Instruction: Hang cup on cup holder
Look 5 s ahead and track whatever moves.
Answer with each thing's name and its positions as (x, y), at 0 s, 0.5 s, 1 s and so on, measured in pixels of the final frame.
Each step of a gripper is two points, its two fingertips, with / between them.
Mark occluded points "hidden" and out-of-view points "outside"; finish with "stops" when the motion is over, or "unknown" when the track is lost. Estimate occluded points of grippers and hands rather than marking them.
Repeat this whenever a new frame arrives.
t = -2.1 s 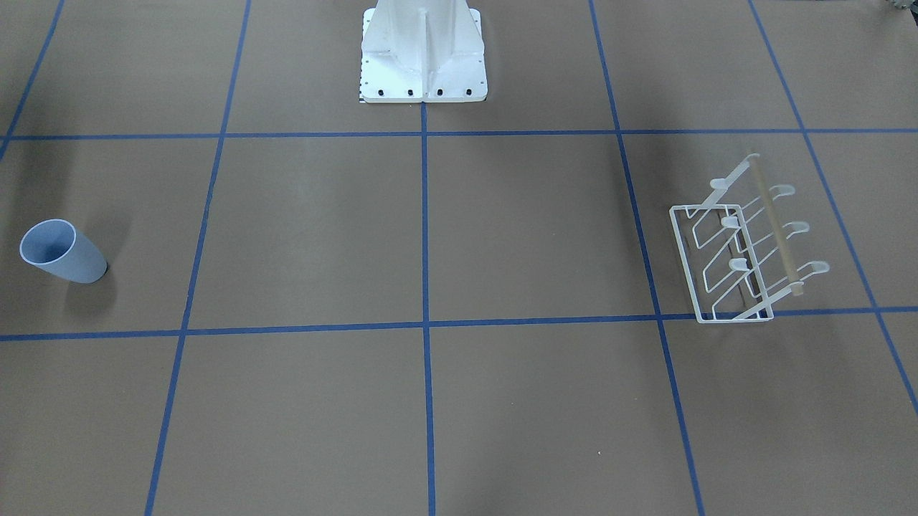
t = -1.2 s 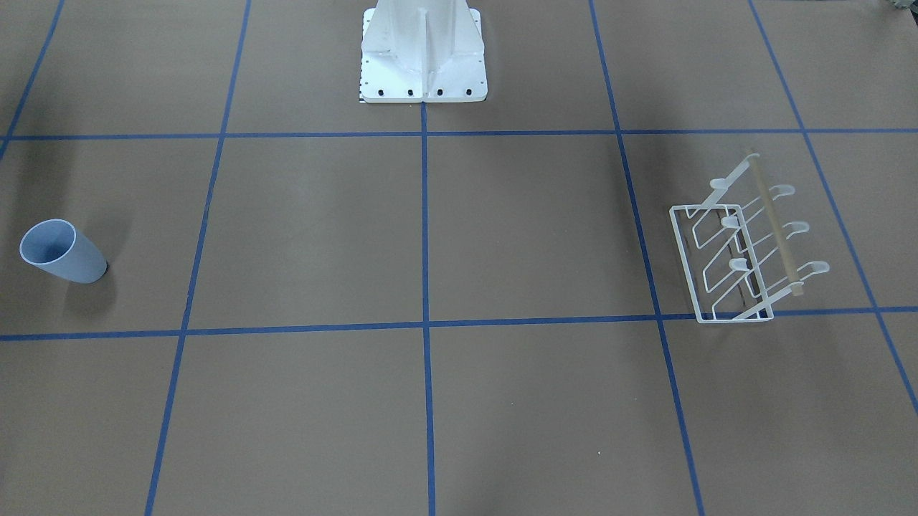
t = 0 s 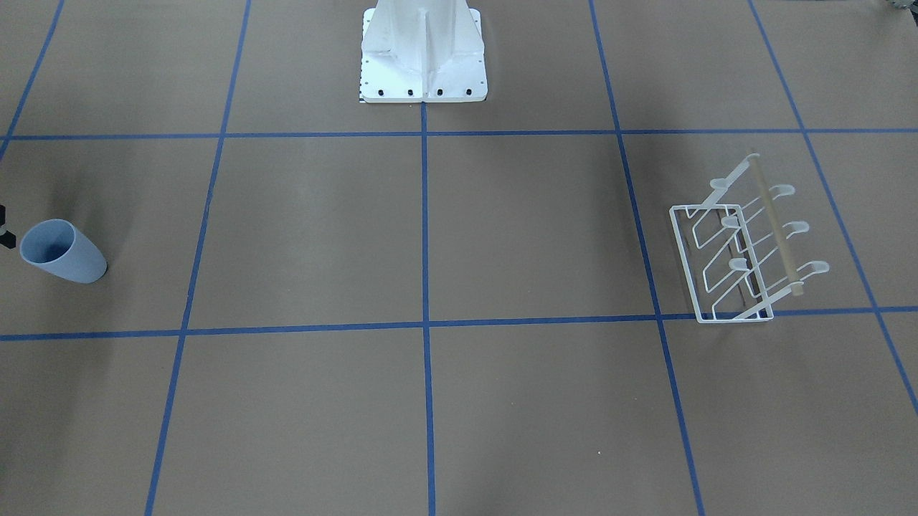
light blue cup: (65, 252) (65, 252) (71, 249) (88, 238) (105, 228) (148, 200) (199, 150) (237, 93) (251, 61) (266, 32) (284, 16)
robot's left gripper: outside outside outside outside outside outside (912, 204)/(868, 192) (826, 191)/(793, 164) (751, 158)/(730, 118) (665, 128)/(654, 80) (550, 78)/(546, 20)
robot's right gripper: (14, 245)/outside (45, 245)/outside (55, 247)/(1, 267) (48, 257)/(30, 264) (63, 247)/(60, 248) (123, 209)/(121, 211) (166, 172)/(165, 174) (213, 110)/(212, 113) (231, 85)/(231, 88) (253, 56)/(253, 60) (268, 39)/(269, 42)

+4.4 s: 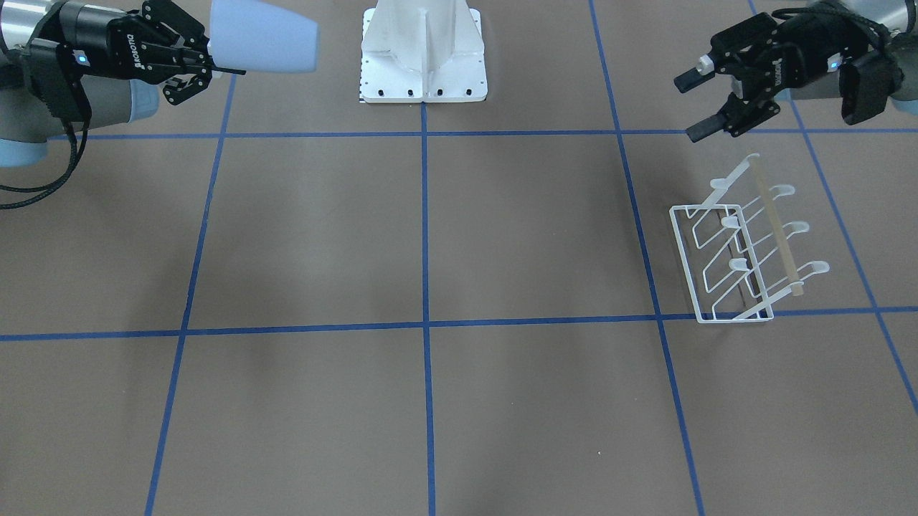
light blue cup: (262, 36) (280, 20) (298, 3) (316, 0) (338, 0) (355, 0) (360, 0) (363, 0) (371, 7) (381, 14) (419, 45)
robot's left gripper: (684, 136)/(672, 89) (577, 91)/(571, 35) (468, 37)/outside (426, 12)/outside (409, 5)/outside (399, 5)/outside (392, 0)/outside outside outside outside (432, 65)/(420, 28)
robot's right gripper: (249, 63)/(249, 66) (264, 43)/(264, 47) (287, 24)/(288, 27) (304, 15)/(305, 18) (329, 8)/(330, 12) (343, 9)/(344, 12) (346, 10)/(347, 13) (348, 9)/(349, 12) outside/(351, 26) (306, 8)/(323, 67) (212, 129)/(209, 181)

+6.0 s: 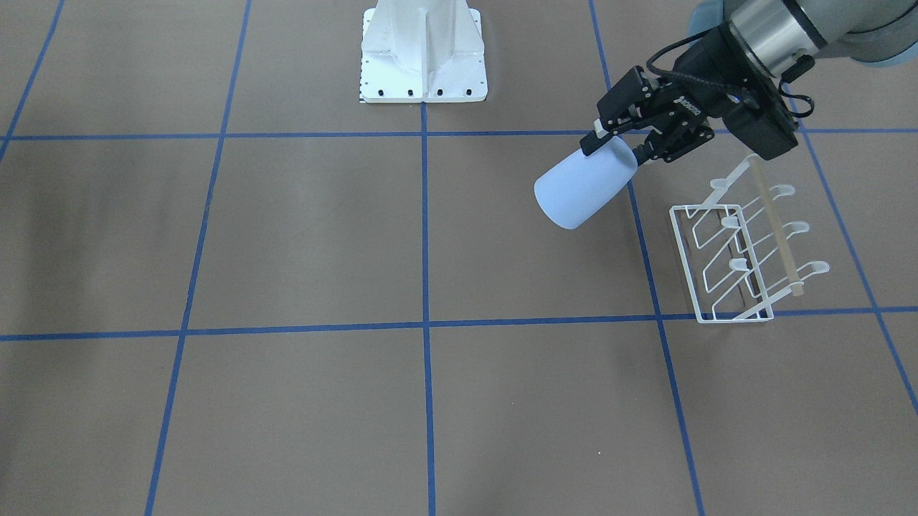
light blue cup: (585, 183) (664, 194) (705, 206) (742, 217) (755, 234) (758, 253) (759, 264) (755, 269) (744, 276) (732, 283) (729, 285)
robot's left gripper: (616, 170)/(583, 152) (694, 179)/(653, 162) (774, 175)/(723, 165) (787, 196)/(737, 189) (791, 218)/(742, 211) (792, 241)/(743, 234) (794, 248)/(746, 242) (790, 250)/(743, 244) (773, 257)/(728, 252) (786, 263)/(727, 255) (792, 236)/(729, 228)

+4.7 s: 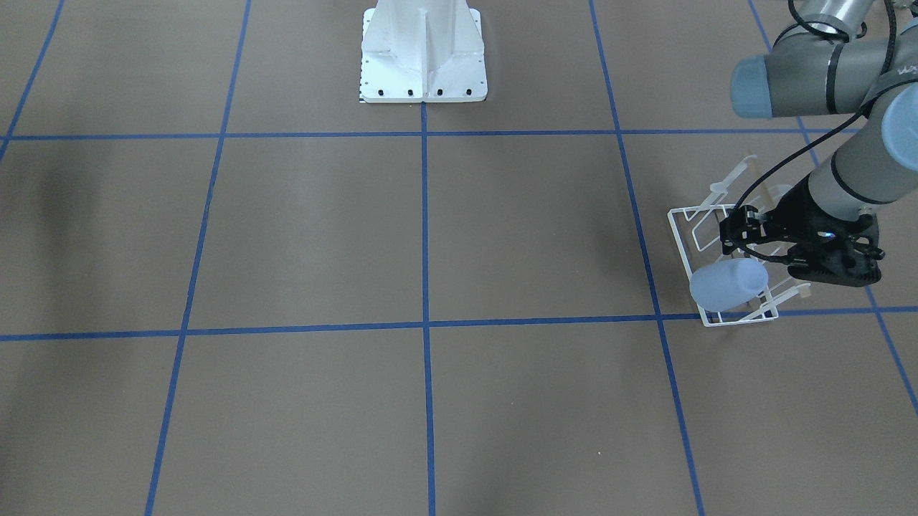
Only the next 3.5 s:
robot's left gripper: (787, 259)/(727, 250) (803, 220)/(737, 212) outside/(861, 179) outside outside outside outside outside

